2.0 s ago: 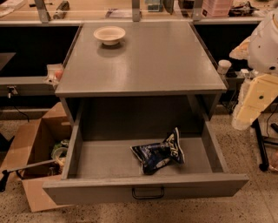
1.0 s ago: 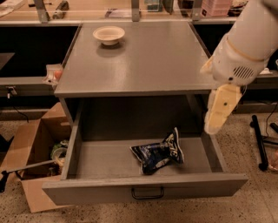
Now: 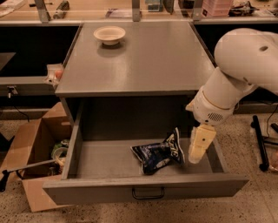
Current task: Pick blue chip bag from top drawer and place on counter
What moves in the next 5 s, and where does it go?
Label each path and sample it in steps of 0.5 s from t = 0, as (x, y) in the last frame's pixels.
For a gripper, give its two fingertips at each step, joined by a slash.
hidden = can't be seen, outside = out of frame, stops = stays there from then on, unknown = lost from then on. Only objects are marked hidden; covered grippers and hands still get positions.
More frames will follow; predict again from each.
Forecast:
blue chip bag: (159, 153) (159, 153) (159, 153) (159, 153) (159, 153) (159, 153) (159, 153) (160, 152) (159, 145) (161, 138) (164, 130)
robot gripper: (194, 161)/(192, 148) (178, 158)/(177, 145) (163, 152)/(162, 140) (151, 156)/(151, 144) (146, 157)/(147, 145) (161, 161)/(161, 149) (172, 166)/(170, 152) (170, 164)/(168, 153) (164, 150)/(163, 144) (168, 142)/(168, 133) (172, 134)/(172, 124)

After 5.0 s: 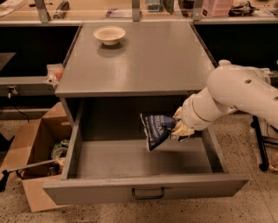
blue chip bag: (164, 130) (165, 95) (168, 67) (171, 51) (172, 49) (175, 43) (178, 35) (177, 33) (176, 33) (176, 34) (174, 42)
robot gripper: (172, 134)/(172, 124) (176, 102)/(177, 88) (178, 77)/(180, 61) (179, 62)/(183, 46) (180, 61)/(184, 46) (182, 54)/(186, 42) (182, 48)/(186, 38) (180, 44)/(183, 36) (179, 44)/(182, 35) (178, 45)/(181, 35) (172, 50)/(176, 37)

